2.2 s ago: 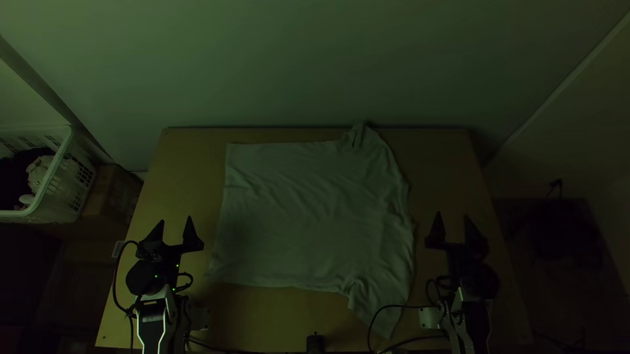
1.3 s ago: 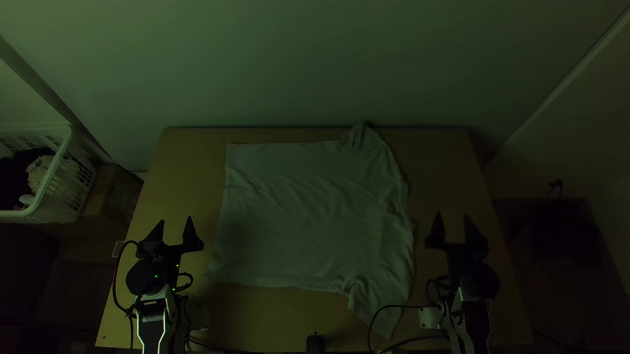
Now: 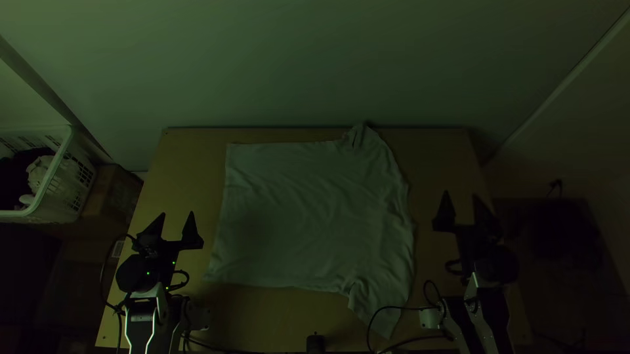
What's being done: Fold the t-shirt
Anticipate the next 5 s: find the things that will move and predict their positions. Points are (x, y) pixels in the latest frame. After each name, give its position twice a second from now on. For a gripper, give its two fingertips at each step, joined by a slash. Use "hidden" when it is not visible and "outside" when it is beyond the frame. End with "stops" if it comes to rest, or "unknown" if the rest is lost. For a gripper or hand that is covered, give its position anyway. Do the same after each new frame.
robot's left gripper: (164, 213)/(196, 212) (163, 166)/(195, 166) (186, 134)/(216, 135) (197, 126)/(223, 126) (206, 131)/(231, 130) (211, 144)/(234, 144) (216, 144)/(239, 144) (220, 145)/(242, 145) (218, 145)/(241, 145) (218, 144)/(240, 144) (227, 142)/(227, 142)
robot's right gripper: (442, 190)/(473, 193) (441, 140)/(472, 145) (421, 115)/(451, 119) (406, 111)/(433, 116) (395, 115)/(419, 122) (389, 118)/(411, 128) (389, 120)/(410, 132) (385, 130)/(405, 140) (386, 139)/(407, 148) (382, 146)/(403, 154) (376, 146)/(397, 152)

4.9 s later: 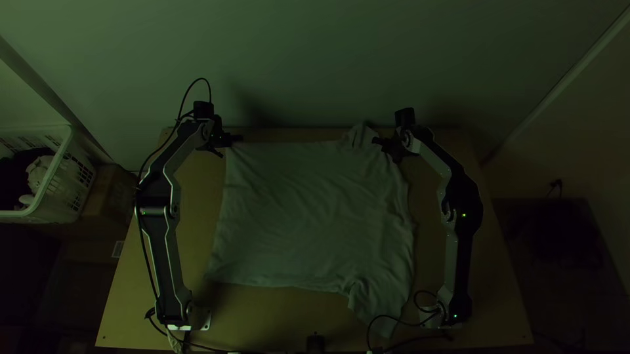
light grey t-shirt: (319, 220) (319, 221) (319, 223) (319, 227) (319, 230) stops
robot's left gripper: (228, 142)/(228, 142) (224, 142)/(224, 142) (221, 150)/(221, 150) (220, 153)/(220, 153) (218, 163)/(218, 163) (222, 179)/(222, 179) (222, 186)/(222, 186) (211, 184)/(234, 182) (208, 186)/(232, 184) (201, 199)/(227, 198) (192, 231)/(219, 230)
robot's right gripper: (376, 146)/(397, 152) (379, 142)/(401, 148) (386, 151)/(408, 156) (390, 153)/(413, 158) (395, 167)/(418, 173) (397, 186)/(421, 192) (392, 199)/(417, 203) (394, 198)/(418, 202) (401, 202)/(427, 206) (404, 223)/(433, 223) (405, 254)/(432, 255)

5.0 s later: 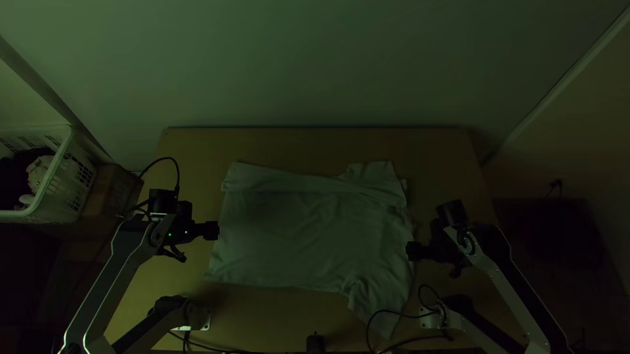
light grey t-shirt: (319, 235) (319, 235) (319, 235) (319, 235) (319, 235) (319, 235) (321, 232) (322, 228) (324, 223) (323, 213) (322, 205)
robot's left gripper: (192, 231)/(219, 230) (188, 248)/(216, 247) (188, 249)/(216, 247) (188, 260)/(216, 259) (188, 269)/(216, 272) (191, 274)/(218, 279) (194, 274)/(221, 279) (193, 262)/(221, 266) (195, 238)/(223, 241) (200, 207)/(227, 210) (206, 180)/(232, 183)
robot's right gripper: (405, 254)/(432, 255) (400, 267)/(427, 269) (397, 270)/(424, 273) (395, 270)/(421, 273) (395, 270)/(421, 273) (395, 270)/(421, 273) (396, 270)/(421, 274) (405, 269)/(432, 273) (406, 257)/(434, 260) (404, 232)/(431, 236) (399, 206)/(425, 210)

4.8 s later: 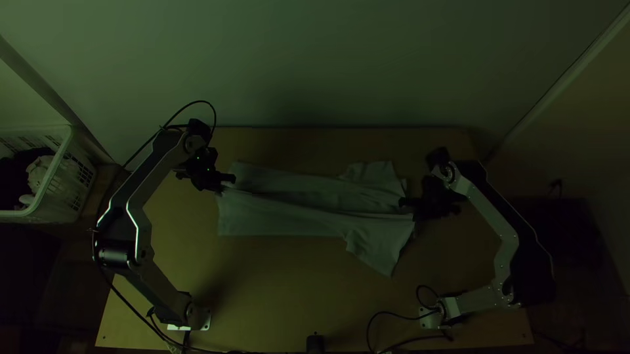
light grey t-shirt: (322, 207) (323, 202) (323, 199) (323, 199) (323, 199) (323, 199) (323, 199) (323, 199) (324, 199) (316, 198) (282, 196)
robot's left gripper: (204, 190)/(230, 192) (211, 172)/(236, 174) (217, 171)/(241, 173) (218, 171)/(241, 170) (213, 168)/(231, 160) (212, 178)/(225, 169) (221, 184)/(233, 178) (235, 187)/(247, 184) (251, 188)/(266, 187) (244, 186)/(262, 184) (208, 186)/(229, 182)
robot's right gripper: (400, 217)/(427, 221) (397, 192)/(422, 196) (393, 186)/(417, 190) (397, 183)/(421, 188) (407, 151)/(433, 157) (411, 127)/(437, 135) (410, 128)/(436, 135) (409, 130)/(435, 137) stops

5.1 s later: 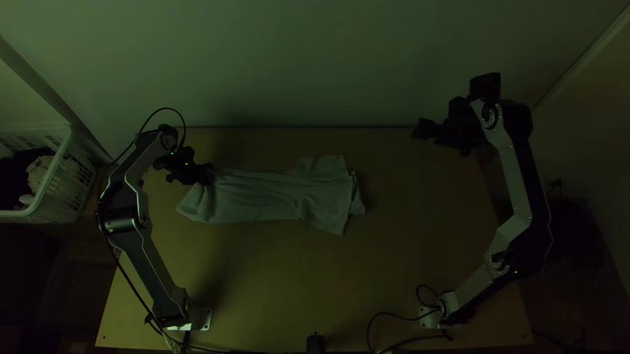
light grey t-shirt: (275, 196) (251, 193) (241, 190) (258, 188) (278, 190) (287, 193) (291, 193) stops
robot's left gripper: (197, 187)/(218, 182) (169, 175)/(195, 172) (163, 159)/(192, 161) (200, 153)/(229, 160) (243, 156)/(272, 164) (275, 166)/(301, 174) (299, 170)/(324, 178) (301, 153)/(327, 161) (246, 121)/(275, 125) (182, 120)/(214, 119) (140, 131)/(178, 129)
robot's right gripper: (409, 134)/(434, 141) (413, 136)/(438, 143) (419, 139)/(445, 146) (427, 147)/(453, 154) (433, 159)/(459, 166) (436, 171)/(463, 178) (434, 182)/(460, 190) (428, 179)/(455, 184) (416, 165)/(444, 165) (427, 139)/(459, 136) (467, 132)/(510, 127)

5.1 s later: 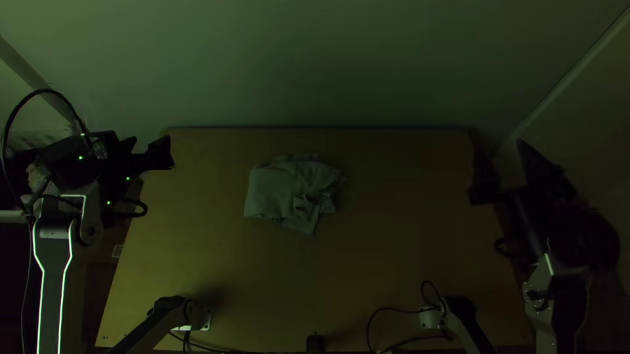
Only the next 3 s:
robot's left gripper: (135, 135)/(173, 134) (114, 169)/(155, 164) (123, 200)/(161, 194) (150, 213)/(183, 208) (156, 217)/(188, 213) stops
robot's right gripper: (474, 141)/(518, 136) (514, 214)/(571, 211) (477, 205)/(524, 203) (442, 205)/(477, 203) (435, 212)/(465, 214) stops

